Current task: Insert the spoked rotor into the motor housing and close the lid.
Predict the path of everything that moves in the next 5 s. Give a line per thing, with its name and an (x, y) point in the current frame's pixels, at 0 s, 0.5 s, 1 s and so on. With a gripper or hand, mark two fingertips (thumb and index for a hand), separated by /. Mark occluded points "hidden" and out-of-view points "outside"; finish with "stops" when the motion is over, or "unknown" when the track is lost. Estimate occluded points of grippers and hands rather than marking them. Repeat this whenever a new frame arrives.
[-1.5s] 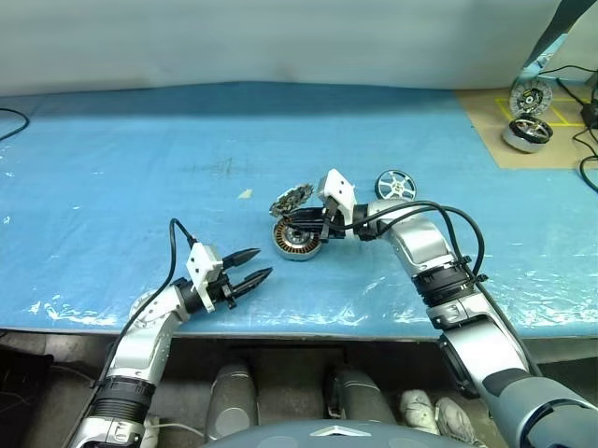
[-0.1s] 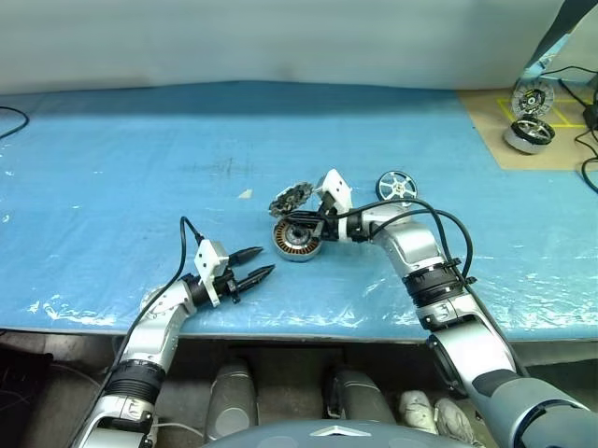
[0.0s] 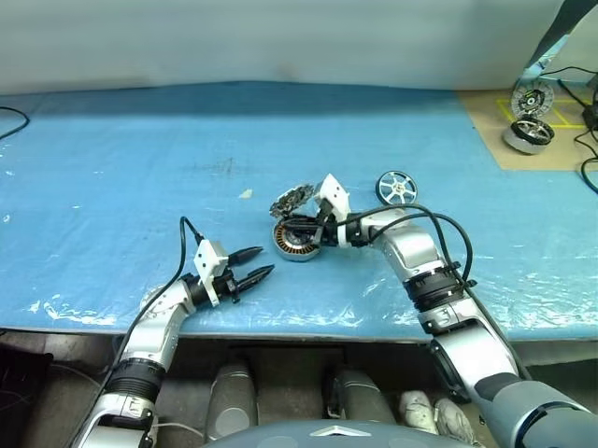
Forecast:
spoked rotor: (396, 189) (397, 189) (397, 189) (397, 189) (397, 189) (395, 189) (395, 189) (393, 190) (387, 191) (381, 191) (366, 201)
right gripper: (281, 221)/(281, 225) (287, 224)/(287, 228) (292, 228)/(292, 231) (291, 222)/(291, 225) (290, 213)/(290, 216) (328, 199)/(327, 202) (382, 183)/(380, 188) (397, 178)/(394, 184) (388, 181)/(385, 188) (380, 184)/(377, 192) (366, 195)/(363, 202)

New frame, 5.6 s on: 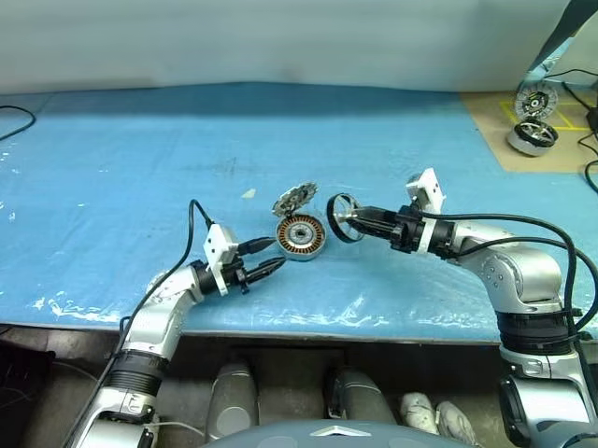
spoked rotor: (346, 217) (316, 223) (308, 224) (304, 231) stops
left gripper: (277, 240)/(287, 258) (275, 240)/(285, 258) (273, 242)/(283, 260) (275, 240)/(285, 259) (275, 242)/(285, 260) (276, 234)/(285, 254) (271, 237)/(281, 256) (266, 240)/(276, 259) (273, 238)/(283, 257) (274, 235)/(282, 253) (265, 238)/(274, 255)
right gripper: (348, 213)/(346, 218) (318, 217)/(317, 223) (309, 219)/(307, 225) (313, 215)/(302, 234) (313, 207)/(304, 220) (307, 211)/(306, 215) (300, 218)/(298, 221) (292, 225)/(291, 228) (287, 212)/(287, 215) (289, 212)/(288, 214) (292, 220)/(291, 223)

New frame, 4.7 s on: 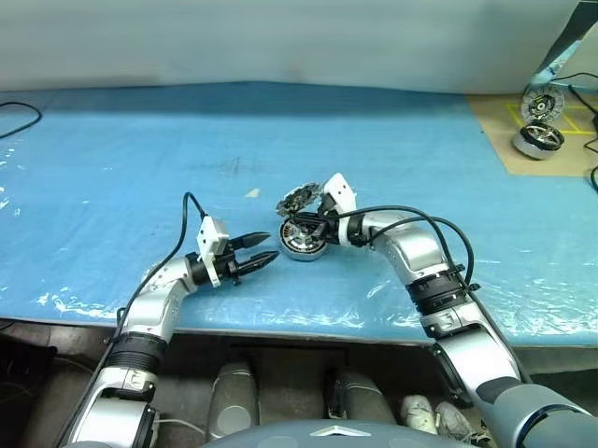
round silver motor lid: (299, 200) (300, 203) (301, 204) (303, 204) (306, 204) (308, 214) (312, 229) stops
left gripper: (271, 234)/(279, 252) (261, 240)/(270, 257) (253, 192)/(266, 206) (264, 159)/(272, 166) (295, 171)/(298, 173) (321, 198)/(323, 201) (323, 226)/(325, 230) (315, 219)/(316, 223) (291, 209)/(293, 212) (264, 235)/(266, 237) (267, 233)/(269, 236)
right gripper: (291, 217)/(290, 219) (292, 222)/(292, 225) (309, 218)/(308, 221) (324, 225)/(323, 229) (333, 232)/(332, 235) (348, 234)/(347, 237) (366, 232)/(365, 235) (360, 220)/(359, 223) (345, 203)/(338, 214) (321, 194)/(301, 222) (312, 202)/(295, 230)

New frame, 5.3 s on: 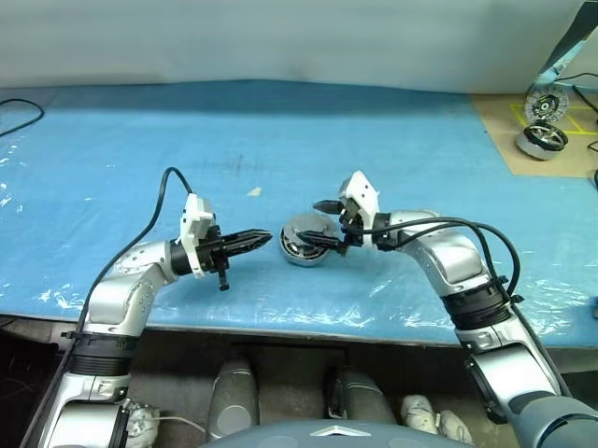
spoked rotor: (305, 239) (303, 239) (303, 239) (300, 240) (295, 237) (286, 236) (279, 235) (279, 237) (270, 236) hidden hidden
round motor housing: (305, 243) (303, 243) (303, 243) (300, 244) (295, 240) (286, 238) (279, 238) (279, 240) (270, 239) (266, 235) (262, 231)
round silver motor lid: (309, 229) (307, 231) (307, 234) (304, 236) (296, 233) (287, 232) (282, 231) (282, 233) (273, 232) (266, 229) (260, 225)
left gripper: (271, 233)/(273, 236) (269, 229)/(271, 231) (270, 241)/(271, 245) (265, 241)/(267, 244) (269, 238)/(270, 241) (264, 239)/(265, 242) (250, 227)/(252, 230) (235, 215)/(236, 217) stops
right gripper: (312, 205)/(295, 233) (309, 210)/(292, 241) (311, 216)/(296, 246) (305, 217)/(292, 244) (299, 215)/(285, 240) (291, 215)/(277, 238) (286, 215)/(272, 239) (286, 216)/(272, 240) (277, 214)/(262, 240) (270, 210)/(255, 237) (263, 207)/(249, 233)
human hand: outside (593, 312)/(596, 316) (592, 312)/(596, 316) (588, 307)/(593, 311) (582, 302)/(589, 306) (575, 296)/(584, 300) stops

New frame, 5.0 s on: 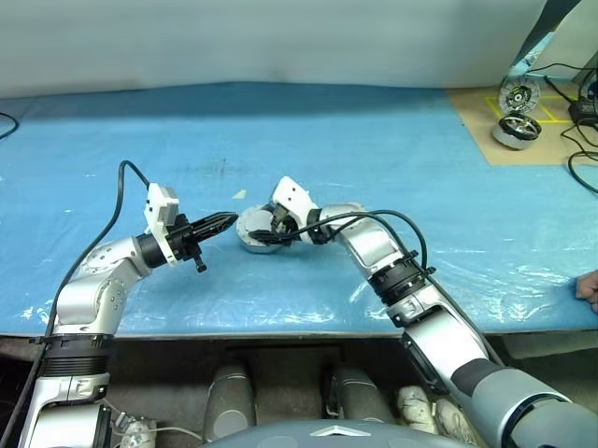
round motor housing: (262, 231) (262, 230) (274, 238) (279, 243) (279, 245) (282, 245) (288, 245) (288, 243) (285, 242) stops
round silver motor lid: (260, 225) (261, 226) (274, 233) (279, 237) (279, 240) (282, 241) (288, 239) (288, 238) (285, 236) (283, 234) (282, 233)
left gripper: (236, 214)/(238, 217) (238, 214)/(240, 217) (241, 217)/(242, 219) (263, 228)/(265, 231) (263, 235)/(264, 238) (264, 239)/(266, 242) (270, 241)/(272, 243) stops
right gripper: (263, 207)/(249, 233) (265, 208)/(250, 235) (278, 214)/(264, 243) (280, 219)/(267, 247) (279, 222)/(267, 249) (282, 222)/(269, 251) (287, 218)/(274, 251) (287, 225)/(279, 251) (286, 235)/(284, 251) (284, 245)/(290, 251) (288, 244)/(293, 249)
human hand: (576, 294)/(585, 298) (576, 295)/(585, 299) (585, 304)/(592, 308) (586, 306)/(594, 310) (587, 308)/(594, 311) (591, 311)/(596, 315) outside outside outside (565, 260)/(576, 267) (565, 262)/(575, 268)

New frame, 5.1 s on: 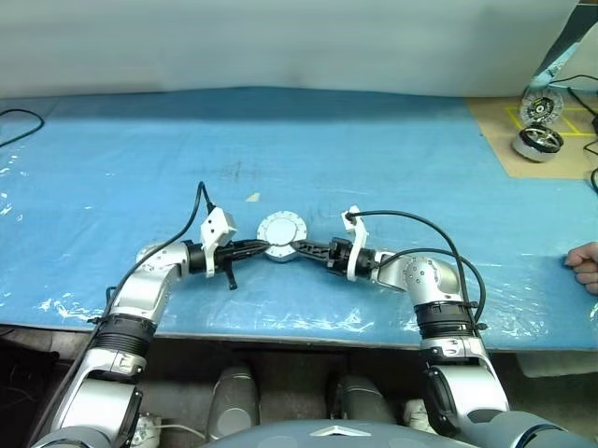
round motor housing: (281, 239) (277, 233) (283, 187) (272, 184) (276, 184) (278, 187) (275, 186) (278, 182) (263, 177) (205, 189) (207, 202)
round silver motor lid: (281, 232) (277, 228) (283, 182) (271, 178) (275, 179) (277, 182) (275, 181) (278, 178) (263, 174) (204, 185) (206, 197)
left gripper: (269, 243)/(271, 245) (261, 234)/(263, 237) (233, 214)/(231, 218) (258, 196)/(254, 204) (282, 161)/(277, 185) (286, 167)/(279, 188) (284, 166)/(278, 188) (288, 163)/(280, 184) (273, 160)/(267, 180) (210, 171)/(210, 190) (206, 175)/(210, 196)
right gripper: (290, 244)/(294, 249) (288, 238)/(293, 245) (295, 194)/(300, 203) (286, 190)/(292, 203) (289, 192)/(294, 203) (290, 194)/(295, 204) (288, 193)/(294, 203) (291, 190)/(297, 201) (282, 189)/(289, 200) (313, 194)/(316, 199) (307, 194)/(309, 199)

